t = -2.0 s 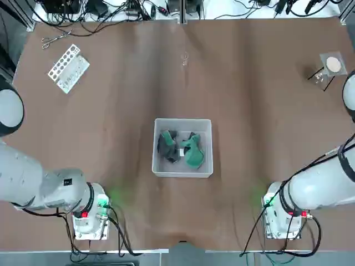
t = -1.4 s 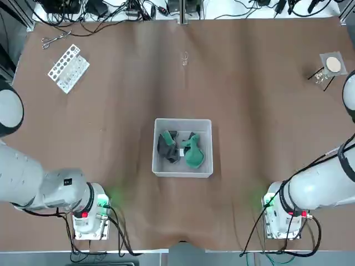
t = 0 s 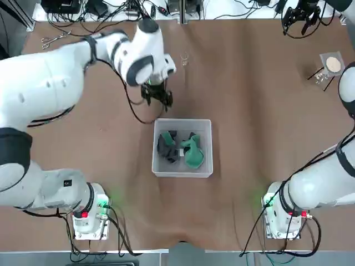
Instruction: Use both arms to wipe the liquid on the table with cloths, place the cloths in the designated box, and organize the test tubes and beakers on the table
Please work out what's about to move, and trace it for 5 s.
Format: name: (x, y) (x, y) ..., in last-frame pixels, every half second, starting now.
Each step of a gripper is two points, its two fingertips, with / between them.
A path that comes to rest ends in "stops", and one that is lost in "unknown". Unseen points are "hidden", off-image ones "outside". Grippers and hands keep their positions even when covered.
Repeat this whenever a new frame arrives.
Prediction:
dark gray cloth with green patch: (168, 146) (168, 146) (168, 146) (168, 146) (167, 143) (158, 125) (144, 98) (132, 89) (123, 108) (114, 127) (104, 130)
green cloth: (193, 151) (193, 151) (193, 151) (193, 151) (193, 151) (193, 151) (193, 150) (193, 150) (193, 151) (193, 152) (210, 130)
left gripper: (149, 105)/(166, 111) (158, 133)/(174, 139) (160, 142)/(175, 147) (163, 144)/(175, 148) (165, 135)/(171, 137) (156, 114)/(159, 114) (139, 83)/(142, 84) (126, 75)/(129, 75) (117, 99)/(120, 100) (109, 124)/(112, 125) (101, 124)/(103, 125)
right gripper: (285, 34)/(303, 35) (273, 42)/(291, 43) (257, 58)/(275, 60) (245, 68)/(264, 72) (241, 72)/(260, 76) (227, 85)/(245, 90) (206, 105)/(224, 112) (192, 121)/(208, 128) (188, 132)/(203, 138) (184, 143)/(197, 147) (204, 121)/(213, 124)

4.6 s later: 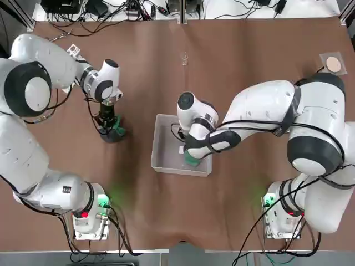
dark gray cloth with green patch: (113, 131) (102, 130) (90, 129) (87, 126) (115, 115) (114, 116) (103, 117) (87, 118) (97, 114) (123, 107) (145, 110)
green cloth: (192, 152) (215, 125) (237, 97) (256, 79) (266, 97) (280, 102) (276, 103) (262, 104) (255, 101) (253, 97) (242, 100)
left gripper: (107, 129)/(110, 130) (99, 123)/(102, 124) (91, 117)/(94, 118) (91, 110)/(94, 111) (123, 100)/(125, 101) (114, 101)/(117, 101) (95, 103)/(98, 104) (75, 106)/(78, 107) (85, 101)/(87, 101) (114, 90)/(117, 90) (138, 95)/(140, 95)
right gripper: (184, 145)/(196, 149) (209, 115)/(218, 117) (234, 85)/(239, 86) (256, 65)/(259, 65) (266, 85)/(269, 85) (282, 90)/(284, 92) (278, 92)/(280, 94) (264, 93)/(267, 95) (256, 91)/(258, 93) (252, 87)/(254, 88) (241, 90)/(243, 92)

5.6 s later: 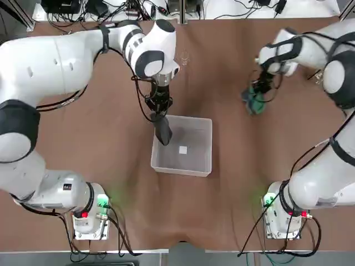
dark gray cloth with green patch: (162, 129) (163, 132) (165, 135) stops
green cloth: (254, 100) (257, 92) (261, 84) (242, 96) (213, 123) (202, 142) (199, 148) stops
left gripper: (158, 115)/(160, 115) (152, 98)/(162, 97) (147, 81)/(163, 79) (151, 69)/(167, 64) (160, 59)/(174, 50) (166, 51)/(179, 41) (171, 51)/(183, 42) (174, 53)/(183, 46) (175, 51)/(182, 46) (177, 49)/(181, 47) (177, 46)/(180, 45)
right gripper: (256, 90)/(258, 92) (258, 80)/(261, 82) (261, 70)/(264, 71) (241, 82)/(244, 82) (212, 110)/(215, 111) (198, 117)/(209, 118) (202, 88)/(220, 89) (215, 59)/(228, 60) (220, 49)/(228, 51) (225, 39)/(228, 41) (234, 32)/(236, 34)

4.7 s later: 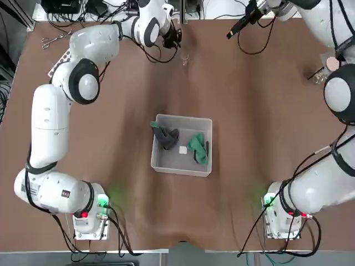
clear glass test tube: (183, 57) (181, 52) (173, 48) (135, 34) (94, 39) (63, 48) (50, 54) (53, 56) (55, 58) (56, 59) (57, 61)
left gripper: (177, 49)/(180, 47) (177, 45)/(180, 43) (169, 39)/(172, 38) (132, 26)/(135, 25) (91, 31)/(94, 30) (59, 40)/(63, 39) (46, 47)/(49, 45) (48, 49)/(52, 47) (50, 50)/(55, 48) outside outside
right gripper: (227, 36)/(229, 39) (239, 29)/(240, 32) (231, 27)/(234, 37) (211, 41)/(212, 54) (198, 50)/(198, 65) (192, 53)/(190, 68) (189, 53)/(186, 67) (186, 53)/(183, 67) (184, 53)/(180, 67) (184, 53)/(181, 65) (185, 52)/(183, 62)

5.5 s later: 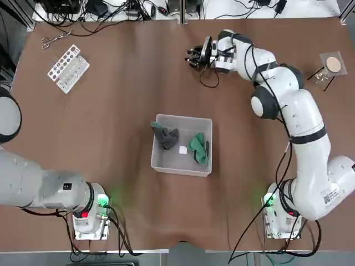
small clear glass beaker: (190, 55) (206, 44) (225, 40) (248, 36) (279, 44) (305, 50) (317, 54) (326, 58) (334, 61) stops
right gripper: (187, 52)/(185, 59) (204, 40)/(202, 48) (222, 36)/(221, 44) (244, 33)/(245, 42) (274, 42)/(277, 50) (301, 47)/(303, 56) (313, 51)/(315, 59) (323, 54)/(323, 63) (331, 58)/(330, 66) (332, 57)/(331, 66) (334, 55)/(333, 67)

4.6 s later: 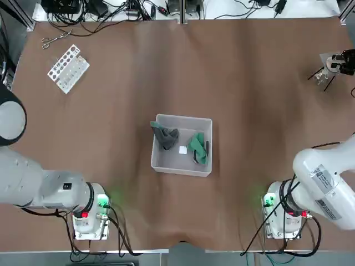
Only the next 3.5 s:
right gripper: (332, 57)/(332, 66) (334, 54)/(333, 67) (338, 54)/(337, 69) outside (325, 21)/(329, 30) (305, 7)/(307, 14) (302, 8)/(312, 10) (300, 9)/(317, 6)

